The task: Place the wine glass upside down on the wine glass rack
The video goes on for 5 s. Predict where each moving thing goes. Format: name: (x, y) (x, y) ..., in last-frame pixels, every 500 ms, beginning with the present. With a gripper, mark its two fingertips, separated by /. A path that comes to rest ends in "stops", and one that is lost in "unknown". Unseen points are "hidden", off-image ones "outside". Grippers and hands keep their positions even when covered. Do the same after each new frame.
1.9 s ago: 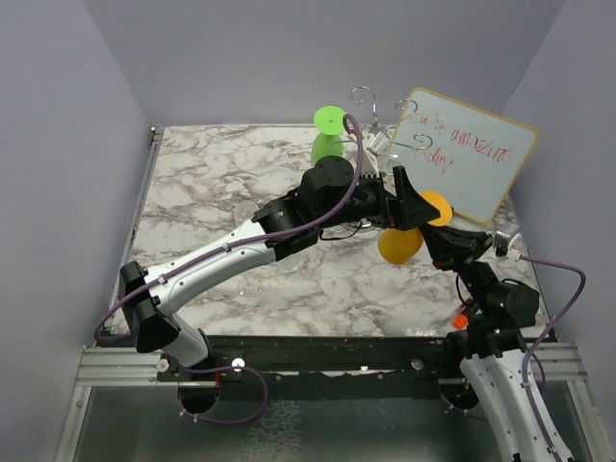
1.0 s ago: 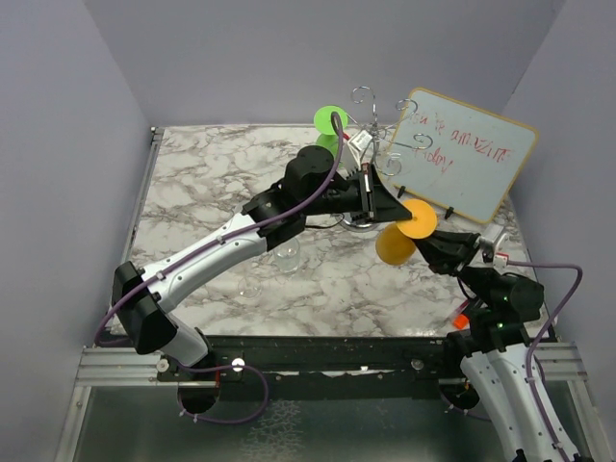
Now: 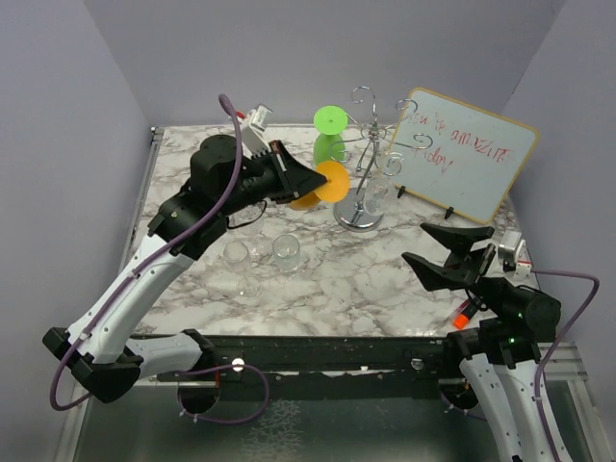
orange wine glass: (318, 188) (272, 115) (311, 89) (330, 89) (335, 100) (345, 107) (365, 112) (366, 105) (361, 99) (357, 96) (354, 98)
robot's left gripper: (326, 178)/(326, 178) (285, 103)/(285, 103) (317, 71)/(317, 71) (333, 76)/(333, 76) (335, 89)/(335, 89) (346, 91)/(346, 91) (366, 93)/(366, 93) (368, 85)/(368, 85) (365, 79)/(365, 79) (357, 77)/(357, 77) (353, 77)/(353, 77)
robot's right gripper: (406, 250)/(422, 223) (410, 242)/(426, 219) (405, 246)/(418, 224) (420, 240)/(436, 227) (425, 233)/(439, 226) stops

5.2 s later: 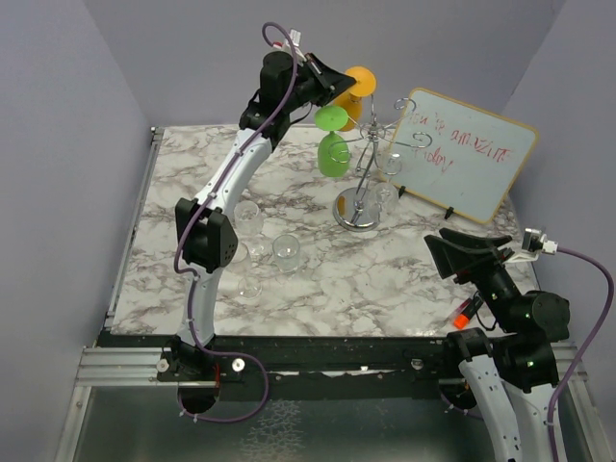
orange wine glass: (352, 99) (347, 111) (349, 114) (354, 118) stops
short clear glass: (287, 254) (287, 254) (287, 254) (287, 254) (287, 254) (287, 254) (287, 254) (288, 254) (289, 254) hidden (358, 251)
robot's left gripper: (350, 78)/(350, 78) (340, 77)/(342, 76) (333, 81)/(337, 78) (279, 100)/(298, 93) (249, 163)/(279, 161) (268, 207)/(301, 212) (290, 238)/(308, 242) (297, 254)/(301, 256) (314, 255)/(314, 256) (332, 261)/(332, 261) (364, 255)/(364, 255)
robot's right gripper: (429, 233)/(442, 227) (429, 233)/(441, 227) (429, 233)/(441, 228) (427, 221)/(442, 226) (419, 232)/(434, 241) (414, 243)/(429, 253) (412, 249)/(427, 260) (410, 246)/(424, 258) (401, 250)/(414, 263) (390, 251)/(395, 274) (387, 242)/(387, 271)

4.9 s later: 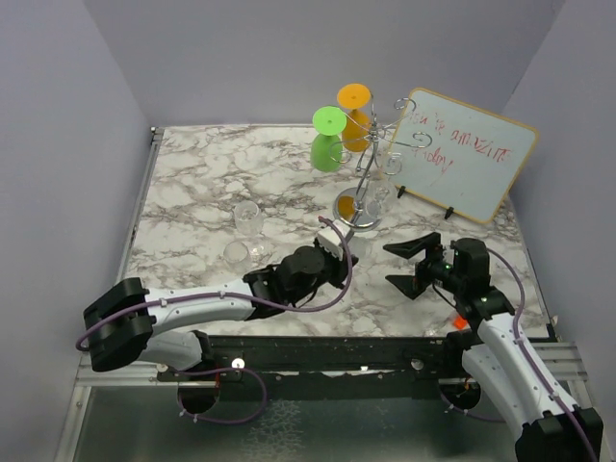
short clear glass: (350, 252) (377, 248) (397, 253) (404, 253) (409, 252) (412, 252) (413, 248) (415, 235) (417, 217) (421, 212) (451, 183)
robot's left gripper: (356, 257)/(356, 257) (382, 254)/(382, 255) (403, 262)/(403, 262) (408, 260)/(408, 260) (413, 258)/(413, 258) (416, 255)/(416, 255) (399, 252)/(419, 265) (370, 224)/(399, 238) (363, 205)/(389, 216) (372, 194)/(390, 202) (346, 183)/(366, 188)
robot's right gripper: (386, 247)/(387, 275) (391, 239)/(387, 269) (395, 239)/(389, 271) (402, 237)/(393, 266) (403, 233)/(394, 264) (403, 235)/(395, 260) (408, 231)/(402, 255) (401, 226)/(410, 237) (398, 234)/(415, 220) (402, 228)/(423, 209) (435, 191)/(462, 189)

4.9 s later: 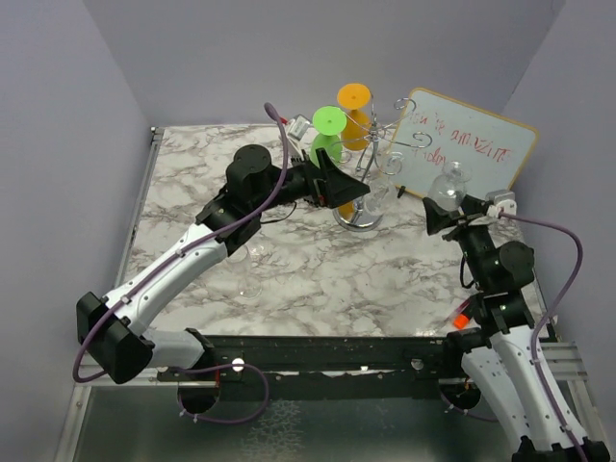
short clear glass: (449, 186) (462, 167) (440, 145) (420, 138) (408, 146) (409, 154) (419, 159) (424, 156) (420, 155) stops
robot's left gripper: (350, 184)/(369, 187) (330, 185)/(352, 193) (319, 182)/(344, 194) (314, 183)/(340, 194) (312, 185)/(338, 195) (312, 185)/(338, 195) (312, 184)/(338, 194) (312, 185)/(338, 195) (312, 185)/(338, 195) (309, 185)/(336, 195) (304, 184)/(332, 193)
robot's right gripper: (428, 196)/(456, 190) (437, 171)/(462, 177) (418, 155)/(443, 155) (402, 155)/(425, 147) (393, 162)/(414, 149) (395, 172)/(416, 158) (403, 172)/(427, 160) (409, 168)/(434, 160) (403, 167)/(426, 158) (403, 172)/(428, 163) (404, 181)/(432, 172)

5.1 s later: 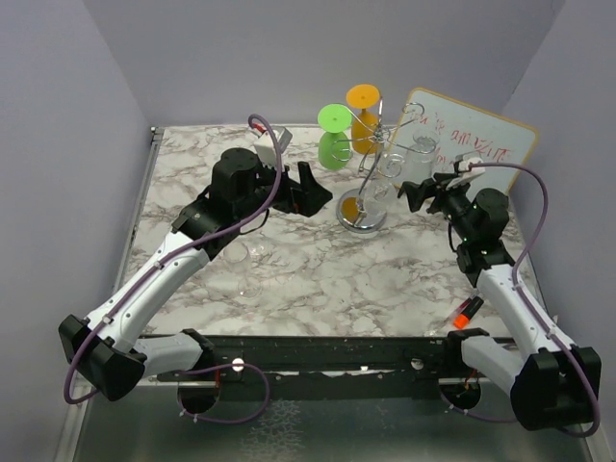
tall clear wine glass: (251, 226) (251, 226) (251, 226) (251, 226) (256, 225) (275, 223) (326, 244) (349, 247) (365, 245) (382, 243) (392, 239)
robot's left gripper: (302, 185)/(331, 194) (284, 192)/(316, 199) (254, 206)/(285, 208) (259, 209)/(271, 210) (267, 212)/(269, 212) (292, 219)/(293, 219) (337, 243)/(337, 243) (357, 248)/(357, 248) (379, 252)/(379, 252) (388, 249)/(389, 249) (397, 250)/(397, 250)
robot's right gripper: (405, 182)/(433, 174) (419, 197)/(444, 202) (413, 222)/(428, 231) (413, 227)/(426, 235) (411, 229)/(424, 237) (410, 238)/(419, 250) (402, 252)/(405, 271) (397, 249)/(397, 271) (406, 237)/(402, 256) (410, 235)/(404, 253) (409, 231)/(405, 242)

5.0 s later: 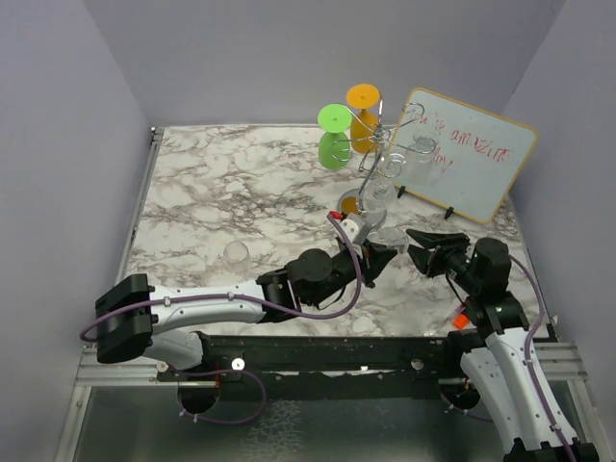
tall clear wine glass: (392, 240) (396, 235) (405, 228) (411, 231) (414, 238) (403, 239) (395, 233) (383, 227) (352, 216) (336, 213) (342, 200)
robot's left gripper: (396, 250)/(396, 250) (400, 247)/(401, 247) (386, 237)/(411, 257) (366, 233)/(397, 255) (361, 225)/(392, 250) (369, 210)/(393, 233) (320, 178)/(353, 191) (277, 169)/(317, 168) (258, 171)/(300, 167) (252, 180)/(293, 177) (249, 184)/(289, 180)
robot's right gripper: (408, 231)/(405, 243) (408, 228)/(408, 228) (416, 218)/(416, 218) (432, 213)/(432, 213) (420, 217)/(420, 217) (406, 224)/(406, 224) (399, 217)/(399, 217) (385, 211)/(385, 210) (351, 198)/(351, 197) (334, 194)/(335, 194) (345, 177)/(345, 177)

